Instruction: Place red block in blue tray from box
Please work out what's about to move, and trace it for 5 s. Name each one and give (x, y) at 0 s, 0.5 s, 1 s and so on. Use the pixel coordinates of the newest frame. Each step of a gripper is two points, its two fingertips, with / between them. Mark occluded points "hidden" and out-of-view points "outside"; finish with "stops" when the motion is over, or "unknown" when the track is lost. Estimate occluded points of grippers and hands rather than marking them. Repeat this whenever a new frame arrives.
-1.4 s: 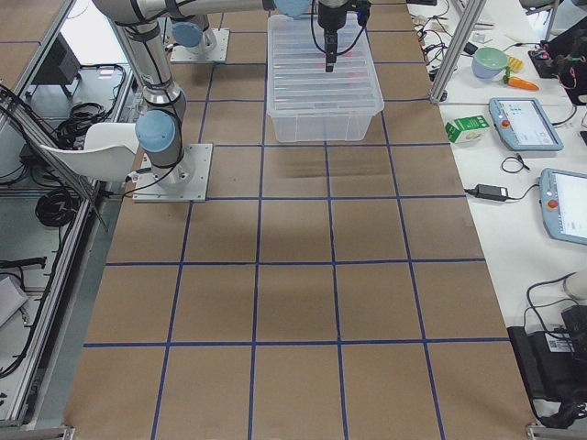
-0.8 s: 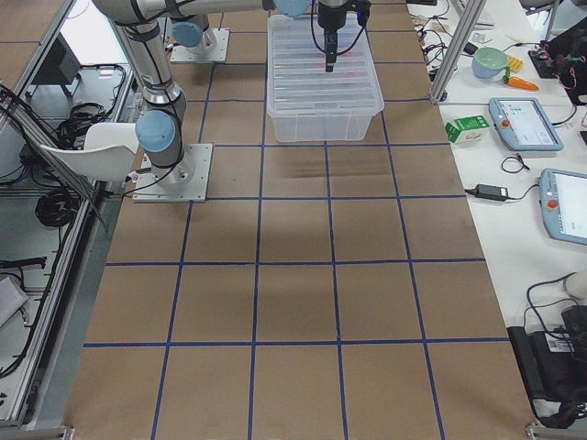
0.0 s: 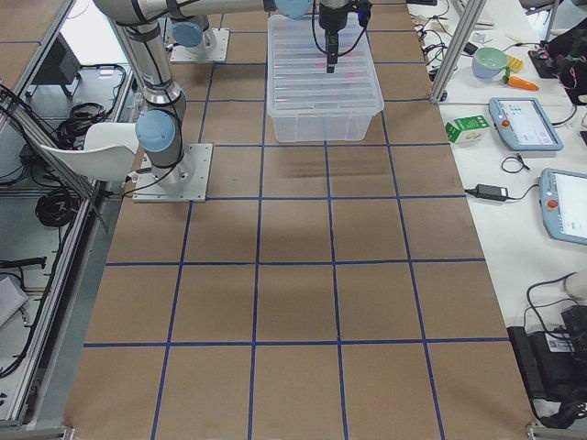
clear ribbed plastic lid: (323, 64) (323, 64) (323, 64) (323, 67) (326, 79) (326, 88) (326, 97) (326, 103) stops
robot's left gripper: outside outside outside outside outside outside outside outside/(313, 10) (317, 11)/(318, 23) (317, 24)/(319, 34) (317, 38)/(318, 48)
robot's right gripper: (329, 53)/(331, 71) (329, 78)/(331, 97) (328, 104)/(330, 123) (329, 112)/(331, 131) (331, 132)/(335, 152) (331, 146)/(334, 167) (329, 158)/(333, 180) stops

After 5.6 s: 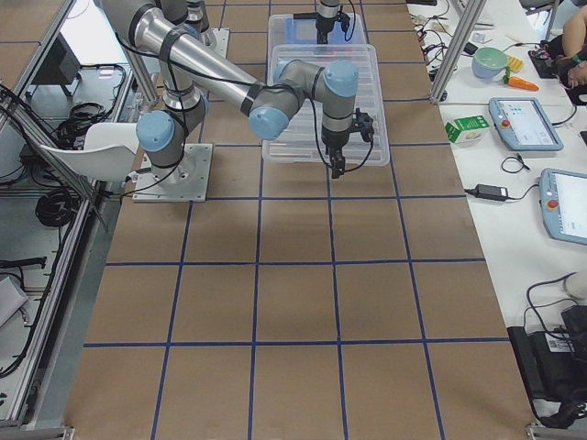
red block: (324, 51) (324, 51) (324, 51) (324, 49) (325, 37) hidden hidden hidden hidden hidden hidden
robot's left gripper: (317, 47)/(319, 57) (317, 53)/(318, 62) (317, 57)/(319, 65) (320, 56)/(321, 60) (326, 30)/(327, 35) outside outside (323, 9)/(323, 13) (319, 20)/(320, 24) (317, 25)/(317, 28) (316, 25)/(317, 31)
robot's right gripper: (330, 154)/(336, 176) (337, 121)/(344, 145) (334, 84)/(340, 107) (333, 56)/(334, 75) (333, 54)/(334, 73) (334, 54)/(335, 73) (336, 55)/(337, 75) (338, 62)/(338, 82) (339, 76)/(342, 97) (336, 131)/(341, 156) (332, 168)/(337, 194)

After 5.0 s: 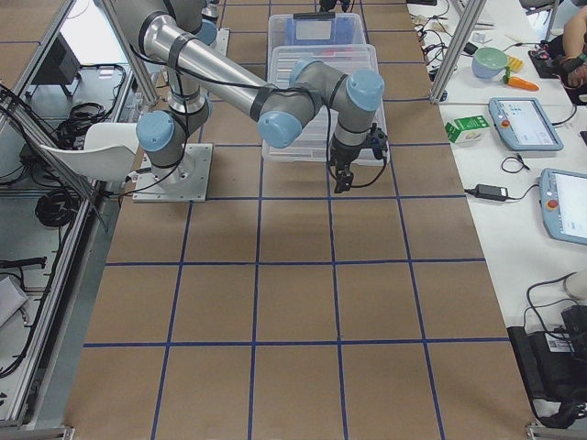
clear ribbed plastic lid: (326, 104) (326, 100) (326, 96) (327, 90) (327, 82) (326, 75) (326, 68) stops
robot's left gripper: (316, 25)/(317, 31) (320, 14)/(321, 24) outside outside outside outside outside stops
robot's right gripper: (332, 169)/(337, 194) (329, 167)/(334, 192) (327, 163)/(332, 187) (333, 148)/(339, 170) (336, 136)/(343, 158) (338, 126)/(346, 146) (338, 120)/(346, 140) (343, 117)/(352, 137) (348, 96)/(358, 115) (335, 62)/(341, 81) (331, 48)/(335, 67)

